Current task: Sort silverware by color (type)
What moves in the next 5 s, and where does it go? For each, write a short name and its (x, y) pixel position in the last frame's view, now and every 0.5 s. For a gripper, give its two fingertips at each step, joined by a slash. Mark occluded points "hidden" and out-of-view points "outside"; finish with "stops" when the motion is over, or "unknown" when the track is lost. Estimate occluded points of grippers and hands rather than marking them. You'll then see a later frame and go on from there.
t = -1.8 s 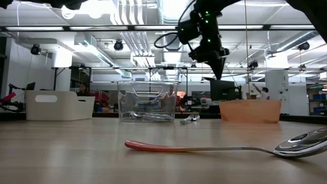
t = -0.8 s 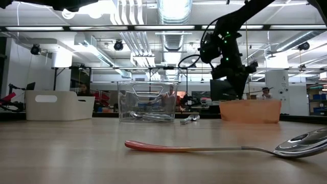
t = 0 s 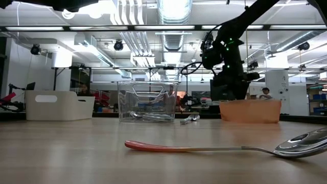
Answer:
robot's left gripper: outside (97, 1)/(96, 1) (97, 1)/(96, 1) (97, 1)/(96, 1) (97, 1)/(96, 1) (97, 1)/(96, 1) (97, 1)/(96, 1) (97, 1)/(96, 1) (97, 1)/(96, 1) outside outside
robot's right gripper: (242, 104)/(242, 104) (241, 105)/(241, 105) (242, 110)/(242, 110) (244, 114)/(244, 114) (244, 118)/(245, 118) (241, 117)/(242, 117) (244, 117)/(245, 116) (243, 114)/(244, 114) (241, 103)/(242, 103) (220, 72)/(220, 72) (209, 52)/(209, 52)

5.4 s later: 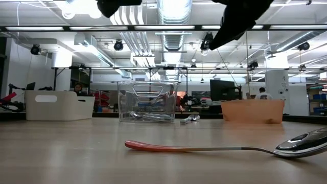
red-handled metal spoon: (231, 147) (231, 147) (231, 147) (231, 147) (231, 147) (230, 146) (226, 146) (223, 145) (206, 130) (169, 93) (126, 52)
robot's left gripper: (139, 1)/outside (147, 21)/(146, 20) (184, 35)/(184, 34) (212, 58)/(219, 52) (238, 95)/(253, 96) (237, 123)/(252, 131) (225, 137)/(239, 146) (227, 145)/(231, 147) (223, 136)/(224, 136) (193, 90)/(193, 90) (136, 51)/(136, 51)
robot's right gripper: (210, 48)/(210, 49) (208, 27)/(208, 27) (205, 15)/(205, 15) (214, 4)/(213, 5) outside outside outside outside outside outside outside

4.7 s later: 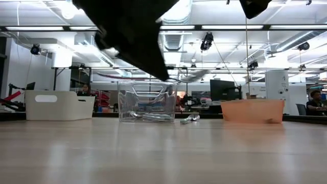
red-handled metal spoon: (154, 78) (111, 51) (81, 56) (70, 70) (68, 79) (66, 85) (65, 92) (64, 96) hidden hidden hidden
robot's left gripper: (168, 76)/(168, 76) (121, 40)/(121, 40) (87, 57)/(87, 57) (69, 70)/(69, 70) (69, 82)/(69, 82) (66, 90)/(66, 90) (65, 97)/(65, 97) (66, 99)/(66, 99) (64, 102)/(64, 102) (62, 106)/(63, 106) (67, 103)/(68, 104)
robot's right gripper: outside outside (196, 7)/(197, 8) (194, 41)/(194, 42) (199, 55)/(199, 55) stops

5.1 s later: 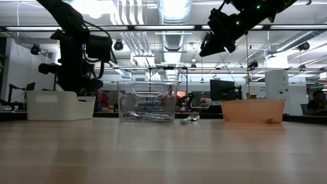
robot's left gripper: (72, 101)/(73, 101) (114, 79)/(114, 79) (139, 41)/(139, 41) (127, 34)/(127, 34) (125, 32)/(125, 32) (117, 33)/(117, 33) (116, 35)/(116, 35) stops
robot's right gripper: (200, 56)/(200, 56) (194, 67)/(195, 67) (189, 60)/(189, 61) (185, 51)/(185, 51) (182, 64)/(183, 65) (190, 82)/(191, 82) (193, 93)/(194, 93) (188, 106)/(189, 106) (192, 109)/(193, 110) (191, 110)/(192, 110) (192, 115)/(193, 115)

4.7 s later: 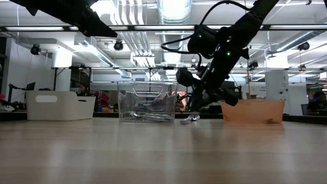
silver spoon: (190, 119) (190, 119) (190, 119) (193, 120) (193, 120) (193, 119) (196, 119) stops
robot's right gripper: (192, 110)/(193, 111) (189, 116)/(190, 116) (183, 119)/(184, 119) (196, 115)/(196, 115) (182, 103)/(183, 103) (191, 119)/(192, 119) (206, 112)/(207, 112) (198, 106)/(199, 106) (200, 111)/(201, 111) (198, 113)/(201, 114) (197, 113)/(206, 114)

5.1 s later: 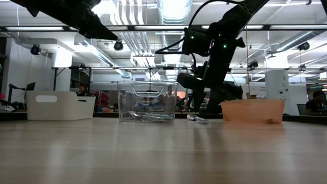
silver spoon: (198, 120) (201, 116) (204, 113) (203, 107) (187, 94) (170, 81) (159, 83) (152, 95) (152, 99) (151, 102) (151, 106)
robot's right gripper: (197, 113)/(207, 114) (200, 125)/(210, 125) (207, 125)/(208, 125) (213, 106)/(215, 106) (199, 79)/(201, 79) (177, 76)/(178, 76) (157, 80)/(159, 80) (155, 94)/(156, 94) (155, 95)/(156, 96) (156, 97)/(157, 97) (155, 99)/(156, 99)

